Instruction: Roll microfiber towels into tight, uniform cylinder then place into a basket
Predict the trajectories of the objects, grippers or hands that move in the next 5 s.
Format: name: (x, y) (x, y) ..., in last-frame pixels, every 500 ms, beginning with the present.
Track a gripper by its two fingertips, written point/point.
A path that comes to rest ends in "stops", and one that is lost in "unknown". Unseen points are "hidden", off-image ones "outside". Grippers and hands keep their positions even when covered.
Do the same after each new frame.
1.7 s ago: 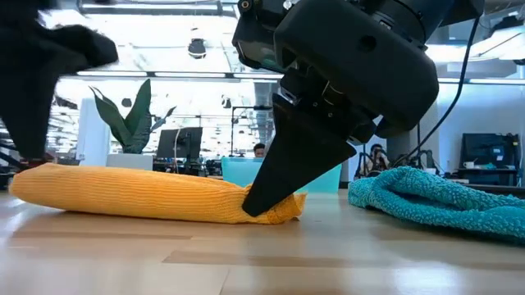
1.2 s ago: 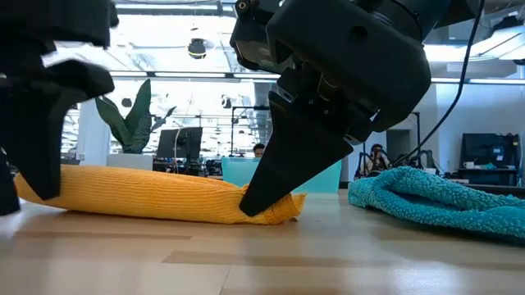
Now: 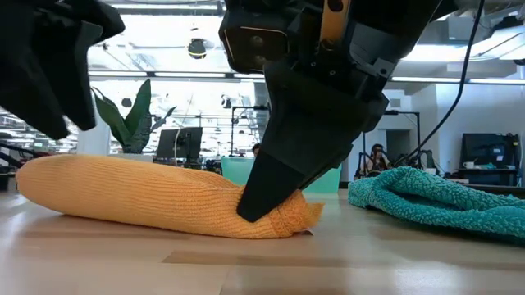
orange microfiber towel: (167, 197) (170, 202) (178, 200) (187, 197) (194, 194) (193, 195) (192, 198) stops
robot's left gripper: (94, 127)/(71, 135) (117, 149)/(100, 159) (130, 191)/(120, 203) (114, 196)/(109, 206) (114, 198)/(110, 207) (112, 198)/(108, 208) (113, 198)/(109, 207) (115, 188)/(108, 198) (74, 107)/(62, 107) (64, 57)/(45, 50) (25, 90)/outside
robot's right gripper: (251, 228)/(252, 228) (252, 228)/(253, 228) (250, 226)/(253, 228) (293, 172)/(299, 181) (267, 96)/(272, 105) (246, 161)/(258, 171) (249, 221)/(260, 232) (259, 230)/(260, 230) (264, 233)/(264, 233) stops

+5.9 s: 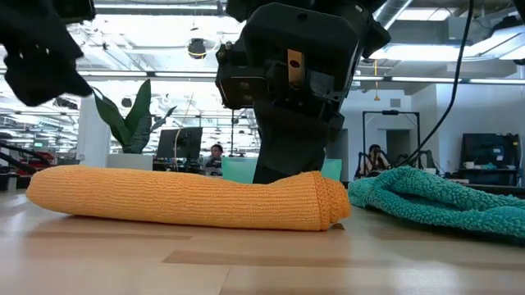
orange microfiber towel: (190, 199) (190, 199) (190, 199) (188, 200) (194, 187) (221, 164) (249, 139) (265, 132) (279, 148) (280, 154) (280, 163)
robot's left gripper: (92, 93)/(81, 60) (98, 125)/(95, 88) (100, 206)/(105, 179) (108, 210)/(107, 186) (110, 184)/(110, 182) (165, 140)/(165, 140) (212, 130)/(212, 130) (232, 116)/(232, 116) (252, 149)/(252, 149) (249, 150)/(249, 150) (247, 162)/(247, 162)
robot's right gripper: (266, 235)/(266, 236) (265, 235)/(265, 235) (264, 235)/(265, 235) (264, 235)/(265, 235) (259, 211)/(260, 212) (266, 166)/(266, 166) (274, 130)/(274, 130) (282, 130)/(282, 130) (294, 138)/(294, 138) (296, 149)/(296, 149) (297, 157)/(297, 157)

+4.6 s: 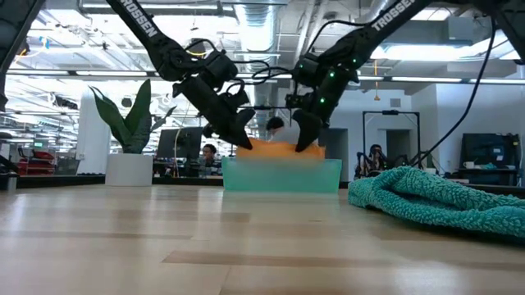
orange microfiber towel: (280, 154) (281, 165) (281, 171) stops
teal microfiber towel: (445, 202) (445, 202) (445, 202) (445, 202) (445, 202) (445, 202) (445, 202) (445, 202) (445, 202) (445, 202) (430, 202)
robot's left gripper: (249, 148)/(249, 148) (245, 162)/(246, 162) (244, 164)/(246, 164) (243, 164)/(247, 165) (243, 161)/(248, 161) (232, 131)/(236, 131) (236, 104)/(238, 101) (236, 94)/(236, 85) (237, 89)/(238, 79) stops
robot's right gripper: (296, 149)/(296, 148) (296, 156)/(296, 156) (297, 164)/(297, 164) (296, 165)/(298, 163) (298, 151)/(302, 147) (326, 131)/(328, 130) (362, 119)/(364, 122) (389, 124)/(386, 131) (433, 165)/(438, 163) (467, 177)/(475, 177) (437, 206)/(448, 207)

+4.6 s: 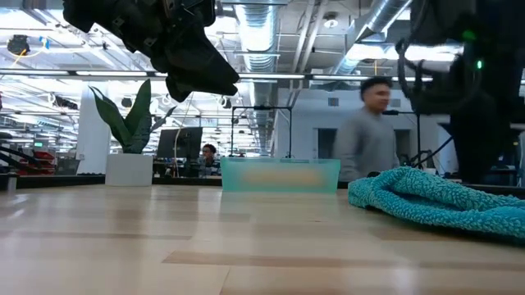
teal microfiber towel: (445, 202) (427, 202) (413, 202) (413, 202) (409, 200) (394, 194) (387, 193) (387, 193) (371, 194) (363, 200) (363, 202)
robot's left gripper: (237, 90)/(238, 80) (237, 89)/(238, 79) (237, 90)/(238, 80) (237, 90)/(238, 80) (237, 90)/(238, 81) (237, 90)/(238, 81) (237, 90)/(238, 82) (237, 91)/(238, 83) (235, 96)/(236, 88) (225, 112)/(226, 105) (219, 120)/(220, 114)
robot's right gripper: (465, 184)/(473, 184) (401, 197)/(411, 200) (330, 135)/(335, 144) (463, 187)/(467, 191) (457, 210)/(460, 211) (388, 195)/(389, 195) (334, 148)/(335, 148) (312, 163)/(312, 163) (310, 210)/(311, 211) (312, 179)/(312, 180) (348, 141)/(347, 141)

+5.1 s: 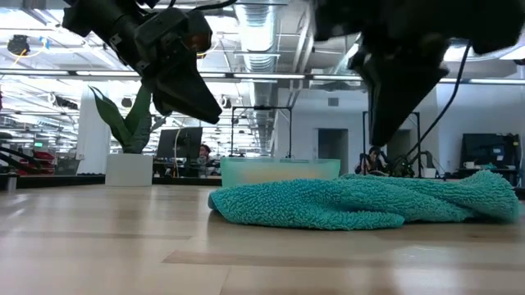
teal microfiber towel: (363, 202) (363, 202) (363, 202) (363, 202) (363, 202) (363, 202) (363, 202) (363, 202) (356, 201) (318, 196) (308, 194)
robot's left gripper: (218, 120)/(220, 114) (228, 143)/(230, 140) (232, 152)/(240, 143) (235, 169)/(246, 161) (245, 196)/(258, 187) (233, 211)/(246, 200) (226, 215)/(241, 198) (234, 209)/(236, 208) (237, 199)/(237, 199) (212, 173)/(212, 173) (208, 172)/(208, 172)
robot's right gripper: (376, 146)/(374, 145) (413, 139)/(413, 138) (411, 139)/(411, 140) (409, 144)/(409, 145) (408, 144)/(408, 144) (407, 143)/(407, 144) (407, 143)/(407, 144) (407, 143)/(407, 144) (390, 130)/(390, 131) (397, 102)/(399, 104) (414, 157)/(417, 158)

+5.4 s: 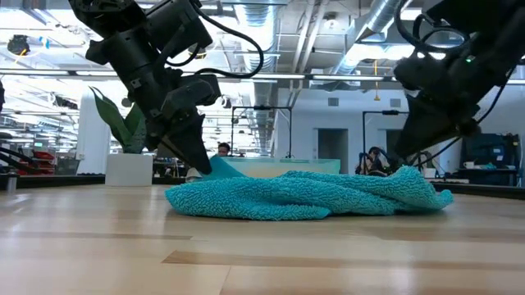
teal microfiber towel: (307, 193) (307, 193) (306, 193) (306, 193) (304, 194) (299, 194) (298, 194) (297, 194) (297, 188) (300, 163) (292, 123)
robot's left gripper: (208, 172)/(208, 172) (208, 172)/(208, 172) (209, 172)/(209, 172) (208, 172)/(208, 172) (208, 172)/(208, 172) (208, 172)/(208, 172) (208, 173)/(208, 173) (208, 173)/(208, 173) (216, 157)/(216, 157) (217, 113)/(217, 113) outside
robot's right gripper: (393, 152)/(397, 155) (385, 146)/(390, 151) (387, 150)/(399, 161) (390, 202)/(402, 204) (395, 207)/(404, 210) (394, 208)/(403, 210) (392, 191)/(399, 198) (400, 207)/(403, 208) (387, 187)/(388, 187) (368, 80)/(368, 80) outside

